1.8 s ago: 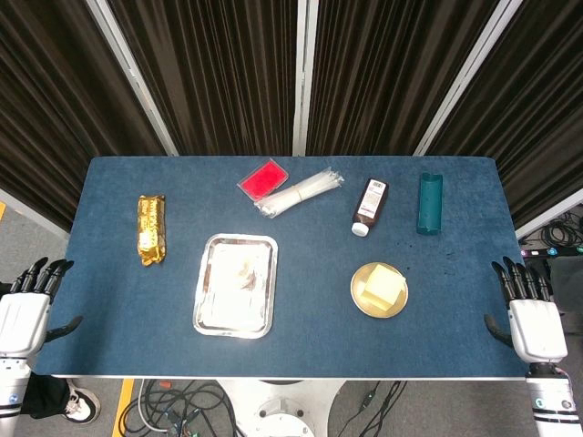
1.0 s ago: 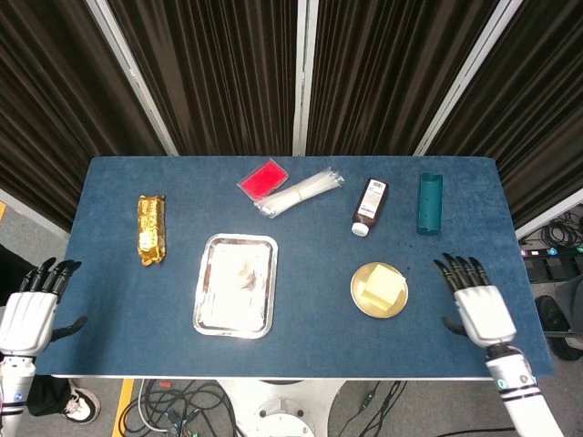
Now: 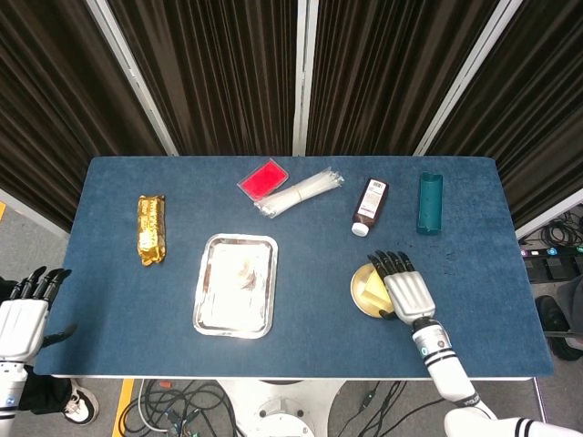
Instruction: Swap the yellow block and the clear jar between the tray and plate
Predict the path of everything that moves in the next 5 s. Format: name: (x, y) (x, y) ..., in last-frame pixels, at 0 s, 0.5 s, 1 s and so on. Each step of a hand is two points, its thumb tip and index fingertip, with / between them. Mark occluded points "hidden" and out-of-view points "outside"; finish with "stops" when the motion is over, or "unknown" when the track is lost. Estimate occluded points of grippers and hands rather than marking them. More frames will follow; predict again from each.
yellow block: (383, 287) (375, 281) (357, 272) (312, 255) (305, 257) stops
left robot hand: (77, 325)/(71, 270) (77, 324)/(72, 269) (77, 324)/(71, 269) (75, 327)/(69, 271) (76, 326)/(70, 272) (88, 320)/(83, 265) (151, 305)/(156, 249) (207, 297)/(220, 244) (227, 294)/(243, 240) (235, 291)/(252, 247) (247, 287)/(261, 252)
right robot hand: (380, 311)/(368, 255) (371, 299)/(360, 246) (354, 284)/(341, 235) (311, 268)/(288, 224) (303, 272)/(279, 229) (314, 272)/(287, 221) (398, 274)/(390, 211) (477, 284)/(493, 218) (499, 288)/(524, 222) (506, 289)/(533, 222) (510, 297)/(538, 231)

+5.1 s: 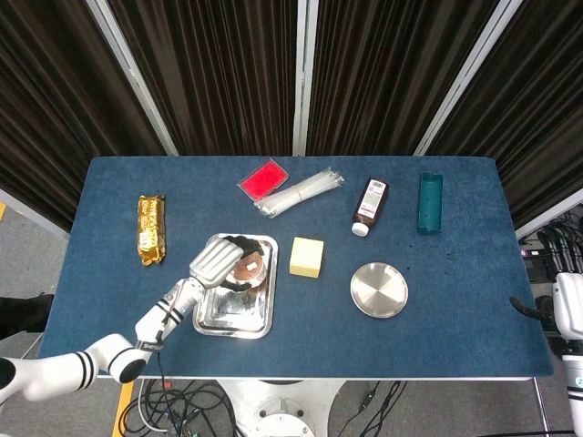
yellow block: (306, 258) (306, 258) (306, 258) (306, 258) (306, 258) (306, 258) (307, 258) (299, 257) (262, 265) (243, 270) (240, 271)
clear jar with brown contents: (248, 269) (296, 300) (311, 310) stops
left robot hand: (250, 286)/(263, 252) (293, 321)/(317, 287) (308, 330)/(333, 298) (303, 334)/(339, 296) (299, 301)/(330, 259) (305, 280)/(338, 234) (309, 278)/(335, 238) (305, 272)/(322, 241) (267, 280)/(284, 246) (248, 284)/(267, 243) (219, 287)/(236, 237)
right robot hand: (510, 299)/(538, 233) (525, 297)/(558, 239) (528, 299)/(564, 242) (528, 299)/(565, 242) (526, 298)/(561, 240) (525, 296)/(558, 238) (527, 297)/(561, 239) (526, 298)/(560, 238) (517, 296)/(547, 233) (509, 296)/(537, 230) (487, 296)/(504, 229)

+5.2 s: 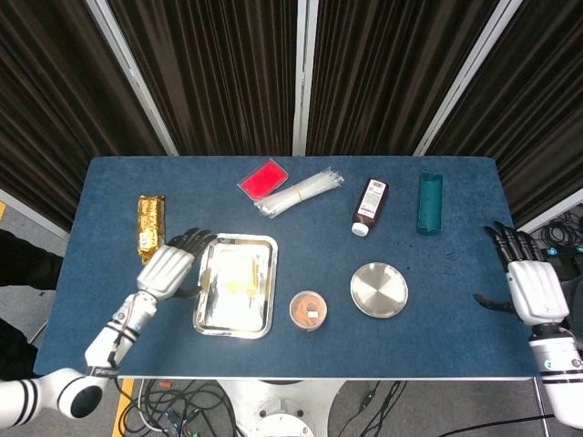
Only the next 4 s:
clear jar with brown contents: (308, 310) (308, 310) (308, 310) (308, 310) (322, 305) (378, 290) (384, 286) stops
left robot hand: (201, 288)/(217, 236) (148, 310)/(152, 249) (129, 318)/(130, 261) (122, 318)/(120, 263) (121, 319)/(120, 263) (125, 318)/(125, 260) (125, 316)/(124, 259) (116, 315)/(111, 257) (107, 316)/(97, 258)
right robot hand: (475, 296)/(485, 228) (383, 314)/(357, 254) (336, 335)/(299, 284) (318, 336)/(283, 292) (326, 324)/(303, 289) (377, 310)/(362, 272) (388, 308)/(375, 261) (438, 319)/(440, 258) (495, 336)/(516, 273)

